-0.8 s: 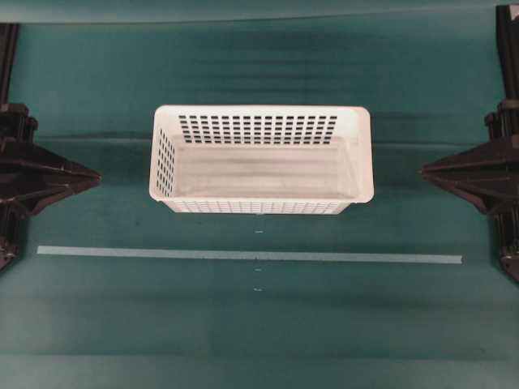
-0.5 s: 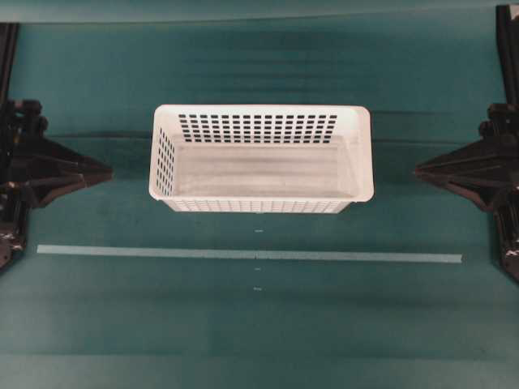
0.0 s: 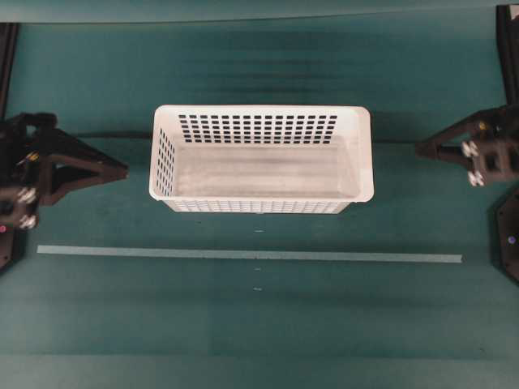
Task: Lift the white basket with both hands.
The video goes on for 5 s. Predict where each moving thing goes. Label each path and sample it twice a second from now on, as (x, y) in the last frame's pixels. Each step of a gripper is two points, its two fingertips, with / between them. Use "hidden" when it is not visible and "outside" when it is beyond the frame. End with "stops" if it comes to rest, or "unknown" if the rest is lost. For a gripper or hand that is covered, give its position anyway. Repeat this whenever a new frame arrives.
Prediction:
white plastic basket: (261, 158) (261, 158) (261, 158) (261, 158) (261, 158) (261, 158) (261, 158) (262, 155) (264, 148) (265, 158) (265, 189)
robot's left gripper: (126, 173)/(126, 173) (142, 134)/(142, 134) (140, 145)/(140, 145) (133, 145)/(156, 143) (138, 156)/(186, 152) (158, 169)/(206, 167) (174, 169)/(197, 168) (182, 169)/(187, 169) (182, 158)/(186, 157) (180, 162)/(185, 162) (180, 196)/(185, 196)
robot's right gripper: (416, 151)/(416, 151) (404, 145)/(404, 145) (400, 135)/(405, 135) (369, 140)/(423, 134) (337, 138)/(389, 140) (323, 162)/(372, 162) (329, 165)/(364, 165) (338, 164)/(348, 164) (346, 155)/(356, 156) (347, 158)/(357, 158) (346, 192)/(355, 193)

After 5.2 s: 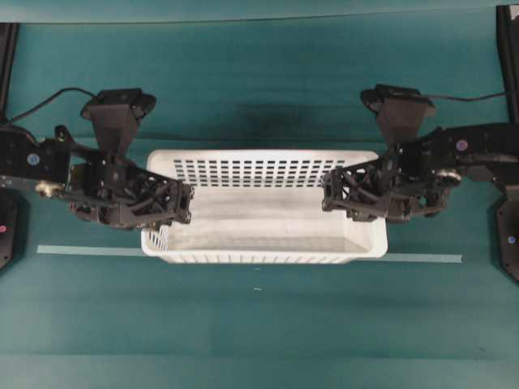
white plastic basket: (264, 206) (262, 232) (261, 235) (261, 237) stops
robot's left gripper: (178, 217)/(183, 217) (176, 243)/(181, 244) (179, 251)/(184, 252) (175, 254)/(180, 255) (177, 254)/(185, 255) (150, 246)/(196, 253) (146, 244)/(191, 251) (138, 230)/(178, 239) (101, 209)/(120, 221) (102, 192)/(102, 218) (94, 165)/(76, 227)
robot's right gripper: (346, 212)/(356, 212) (343, 239)/(352, 239) (341, 246)/(350, 246) (339, 248)/(348, 248) (335, 248)/(350, 248) (307, 249)/(359, 248) (324, 248)/(377, 247) (339, 225)/(391, 226) (337, 204)/(372, 196) (373, 189)/(386, 160) (404, 214)/(398, 142)

